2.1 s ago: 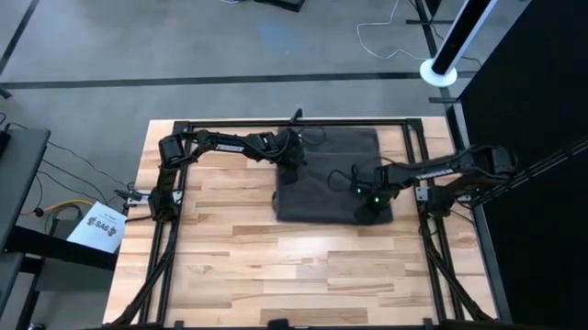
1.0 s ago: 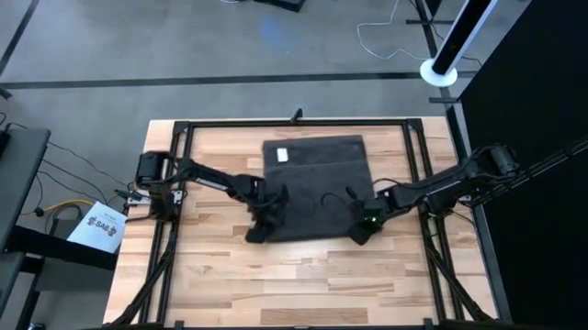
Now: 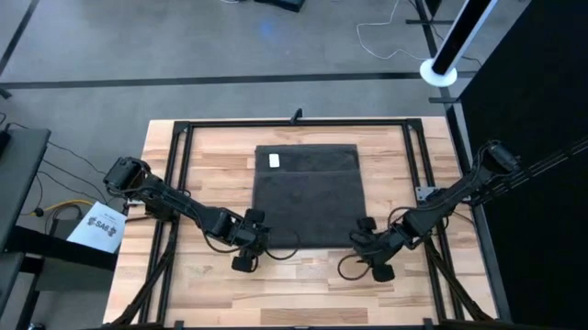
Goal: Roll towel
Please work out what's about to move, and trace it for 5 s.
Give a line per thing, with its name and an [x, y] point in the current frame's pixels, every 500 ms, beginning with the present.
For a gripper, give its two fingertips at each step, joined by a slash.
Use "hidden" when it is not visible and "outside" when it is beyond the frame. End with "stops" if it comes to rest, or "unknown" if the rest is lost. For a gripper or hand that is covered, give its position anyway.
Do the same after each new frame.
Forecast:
dark gray towel: [308, 197] [308, 197] [308, 197] [305, 222] [302, 241] [303, 236] [304, 234] [303, 232] [298, 229] stops
left gripper: [258, 244]/[269, 231] [255, 246]/[262, 236] [255, 244]/[258, 240] [252, 266]/[255, 262] [249, 280]/[252, 276] [251, 268]/[253, 264] [252, 261]/[255, 258] [251, 254]/[254, 251] stops
right gripper: [357, 249]/[351, 236] [339, 250]/[332, 240] [356, 247]/[353, 242] [357, 267]/[354, 262] [357, 281]/[354, 276] [356, 272]/[353, 268] [356, 268]/[354, 264] [354, 262]/[352, 257] [349, 255]/[347, 251] [346, 248]/[343, 244] [348, 246]/[345, 242]

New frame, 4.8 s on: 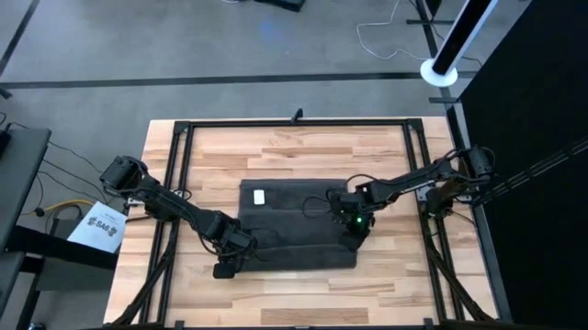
left gripper: [248, 255]/[252, 249] [251, 256]/[254, 250] [254, 248]/[258, 244] [255, 246]/[259, 241] [250, 247]/[254, 243] [251, 249]/[256, 243] [256, 253]/[263, 245] [259, 252]/[270, 245] [256, 250]/[274, 245] [257, 247]/[278, 244] [260, 245]/[282, 241]
right gripper: [345, 244]/[343, 239] [351, 250]/[348, 246] [355, 249]/[352, 245] [355, 249]/[352, 245] [352, 247]/[346, 242] [358, 237]/[349, 231] [337, 250]/[326, 242] [307, 277]/[311, 256] [290, 281]/[306, 271] [287, 275]/[306, 268] [286, 269]/[306, 261]

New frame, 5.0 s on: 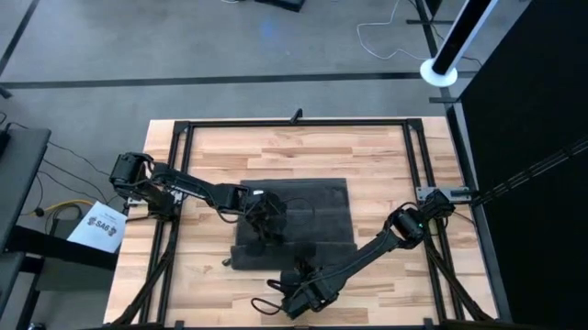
left gripper: [260, 245]/[282, 241] [272, 249]/[289, 245] [268, 254]/[287, 247] [254, 269]/[268, 256] [241, 283]/[249, 266] [232, 293]/[234, 272] [241, 283]/[235, 266] [252, 283]/[244, 266] [257, 280]/[251, 266] [256, 274]/[250, 264] [254, 271]/[248, 264]
right gripper: [286, 269]/[306, 261] [277, 265]/[298, 256] [284, 258]/[294, 253] [285, 255]/[294, 251] [285, 251]/[293, 248] [286, 248]/[293, 247] stops

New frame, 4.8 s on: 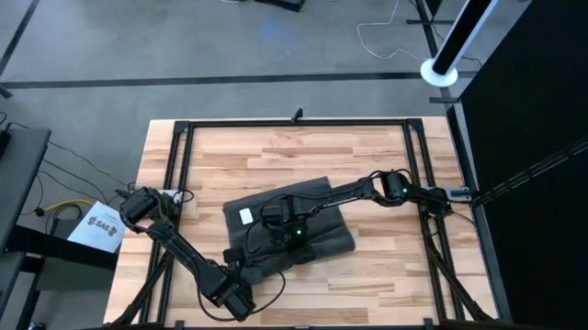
dark gray towel: [287, 231] [286, 236] [285, 240] [283, 244] [282, 244] [282, 244] [282, 244] [282, 244] [283, 245] [280, 252] [277, 255]
left gripper: [254, 270]/[248, 263] [253, 271]/[247, 264] [251, 272]/[246, 266] [248, 273]/[245, 267] [243, 276]/[239, 265] [244, 279]/[237, 264] [256, 275]/[248, 260] [267, 270]/[259, 255] [265, 270]/[260, 260] [254, 273]/[254, 266] [244, 275]/[247, 270]

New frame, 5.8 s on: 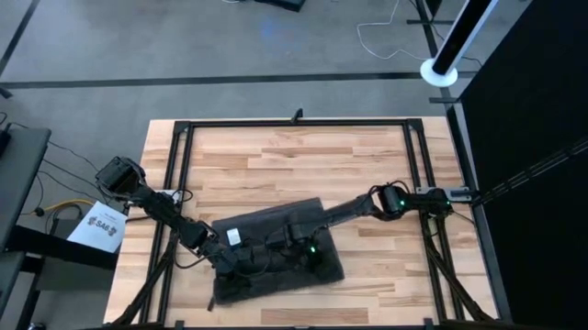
dark gray towel: [275, 253] [278, 270] [278, 275] [274, 274] [273, 272] [275, 273] [279, 277] [281, 277] [281, 274] [278, 272] [277, 268]
left gripper: [235, 277]/[239, 272] [231, 288]/[236, 283] [234, 289]/[239, 284] [231, 288]/[236, 284] [224, 287]/[231, 282] [220, 290]/[228, 283] stops
right gripper: [304, 267]/[310, 263] [308, 278]/[313, 274] [306, 274]/[313, 271] [301, 275]/[309, 273] [301, 276]/[308, 273] [304, 277]/[311, 274] [308, 278]/[315, 275] [311, 279]/[318, 276] [309, 278]/[316, 275] [309, 274]/[316, 271] [314, 269]/[321, 265]

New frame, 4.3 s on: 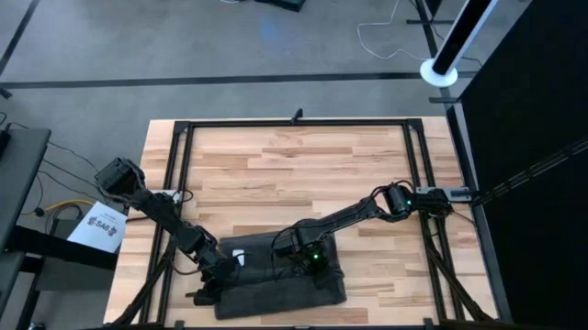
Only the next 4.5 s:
dark gray towel: [278, 273] [277, 269] [275, 267] [274, 264] [273, 263] [274, 262] [275, 261] [277, 261] [278, 260] [280, 257]
left gripper: [220, 290]/[225, 284] [220, 290]/[225, 284] [219, 289]/[223, 283] [212, 282]/[218, 273] [212, 279]/[220, 268] [220, 280]/[229, 271] [227, 281]/[237, 274] [230, 281]/[240, 274] [233, 280]/[242, 273] [235, 277]/[244, 270]
right gripper: [307, 276]/[314, 273] [312, 271]/[319, 267] [314, 268]/[320, 264] [313, 268]/[320, 264] [315, 266]/[321, 262] [317, 264]/[324, 260] [320, 262]/[327, 257] [307, 271]/[319, 264] [290, 284]/[310, 274] [283, 285]/[305, 276]

